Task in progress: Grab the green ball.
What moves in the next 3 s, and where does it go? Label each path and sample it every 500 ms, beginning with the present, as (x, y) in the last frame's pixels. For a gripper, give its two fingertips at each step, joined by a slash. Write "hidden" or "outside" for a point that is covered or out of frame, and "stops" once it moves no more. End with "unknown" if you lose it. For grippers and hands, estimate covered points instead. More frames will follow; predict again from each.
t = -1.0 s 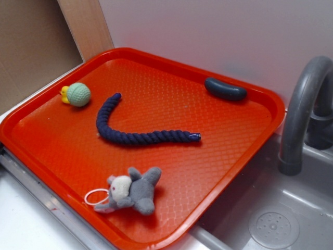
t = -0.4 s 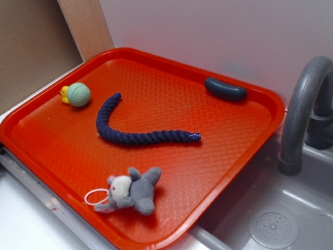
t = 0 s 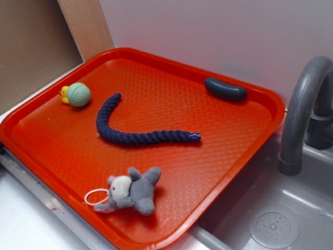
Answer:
green ball: (79, 95) (79, 95) (79, 95) (79, 95) (79, 95) (76, 94) (76, 65)
black robot gripper: outside (5, 41)/(40, 22) (41, 67)/(76, 48) (61, 101)/(95, 85) (67, 114)/(100, 100) (68, 109)/(90, 102) (74, 77)/(88, 74)

